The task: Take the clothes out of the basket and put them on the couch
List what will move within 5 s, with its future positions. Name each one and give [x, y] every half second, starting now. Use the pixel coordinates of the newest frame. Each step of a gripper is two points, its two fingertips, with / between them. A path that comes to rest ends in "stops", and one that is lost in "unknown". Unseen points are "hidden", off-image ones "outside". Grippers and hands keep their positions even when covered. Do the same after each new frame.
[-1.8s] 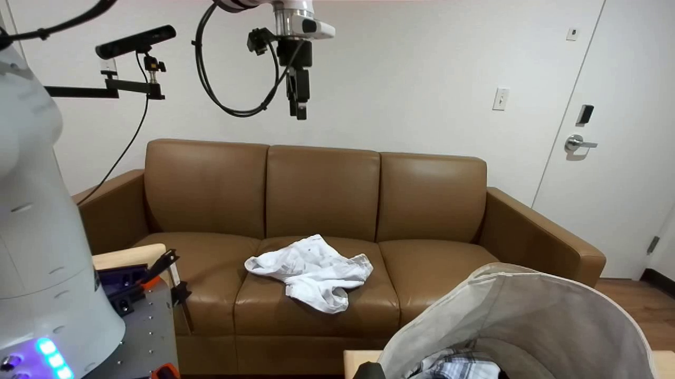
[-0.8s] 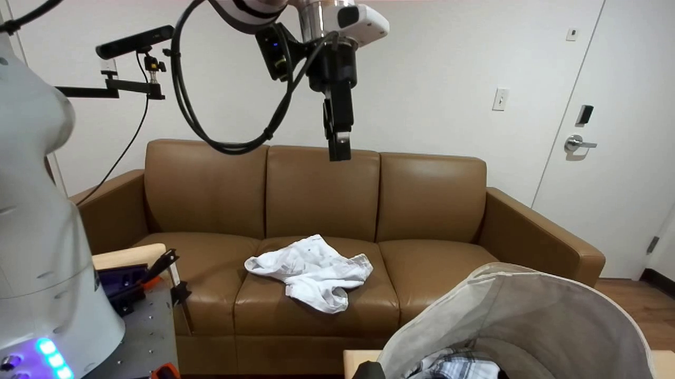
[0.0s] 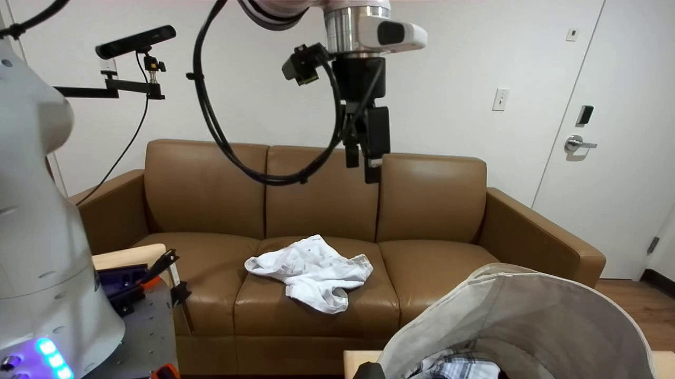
gripper: [371, 181]/[354, 168] [377, 232]/[348, 202] [408, 248]/[366, 224] [484, 323]/[423, 290] [499, 344]/[435, 307] [500, 368]/[443, 324] outside outside outside outside outside

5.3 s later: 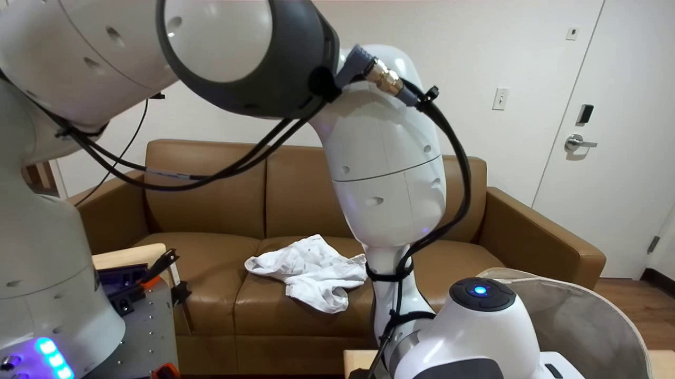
teal garment with yellow patch: hidden hidden hidden [548, 345] [547, 313] [511, 208] [428, 139] [366, 161] [339, 209] [325, 243] [322, 252]
gripper: outside outside outside [559, 299]/[552, 297] [559, 267]/[553, 266] [506, 149]/[502, 150] [427, 83]/[424, 85] [363, 114]/[360, 115] [346, 188]/[344, 188] [327, 220]/[325, 221] [325, 237]/[319, 239]

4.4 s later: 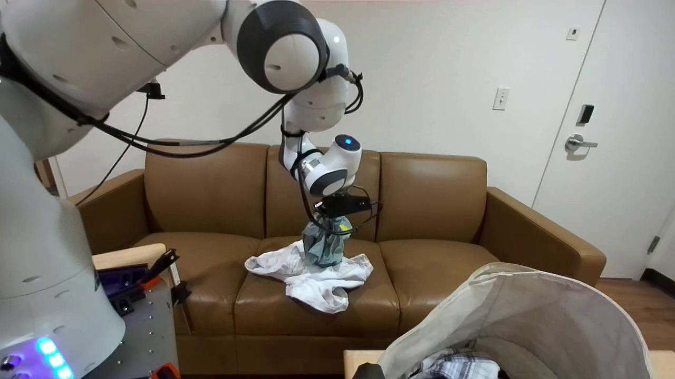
teal garment with yellow patch: [326, 241] [322, 252] stops
gripper: [330, 217]/[328, 218] [323, 235]/[319, 237] [336, 231]/[322, 237] [364, 204]/[345, 214] [412, 179]/[391, 191] [482, 152]/[451, 168] [547, 174]/[496, 187] [592, 265]/[518, 265] [562, 281]/[494, 272] [587, 316]/[516, 289] outside/[492, 364]

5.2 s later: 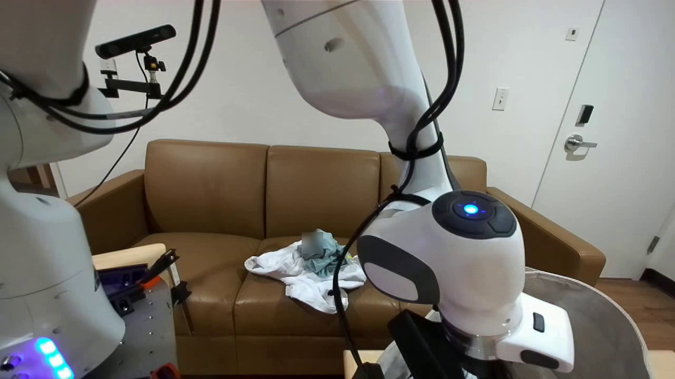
plaid pants: [455, 368] [455, 368] hidden hidden hidden hidden hidden hidden [552, 345] [549, 321] [528, 263]
gripper: outside/[465, 365] outside/[505, 349] outside/[478, 368] outside outside outside outside [566, 338]/[562, 335] [618, 268]/[612, 266] [634, 202]/[629, 201] [568, 51]/[564, 52]

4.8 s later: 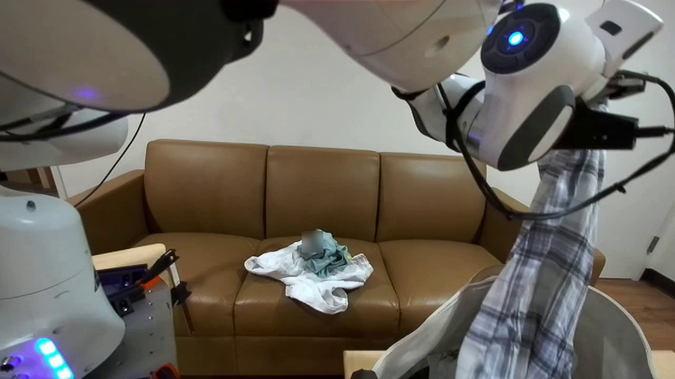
plaid pants: [536, 284] [517, 230] [514, 234] [504, 230] [449, 200] [416, 191] [411, 199] [339, 184] [292, 184] [325, 206] [325, 214]
gripper: [603, 101]/[599, 102] outside outside [481, 17]/[479, 18] outside outside outside [292, 5]/[291, 6] [294, 14]/[293, 15] [331, 48]/[330, 49] [322, 67]/[321, 67]

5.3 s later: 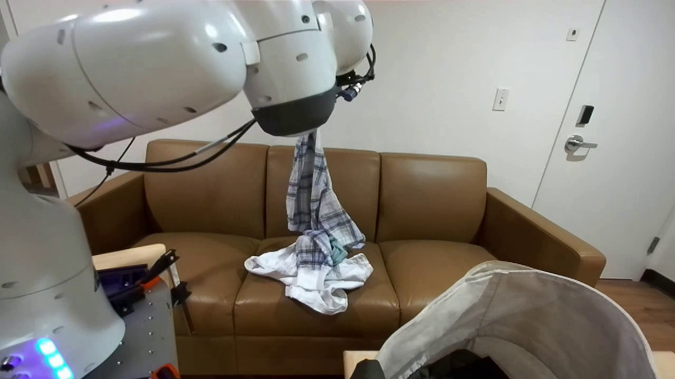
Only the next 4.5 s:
plaid pants: [319, 216] [322, 215] [321, 212] [318, 220] [316, 228] [313, 236] [310, 243] [306, 250] [303, 256] [303, 256]
gripper: [306, 70]/[305, 70] [306, 65]/[305, 65] [315, 84]/[313, 84] [308, 146]/[306, 146] [306, 153]/[305, 153] [322, 184]/[320, 184] [296, 223]/[295, 223] [269, 221]/[267, 220] [296, 219]/[283, 215] [337, 190]/[316, 184]

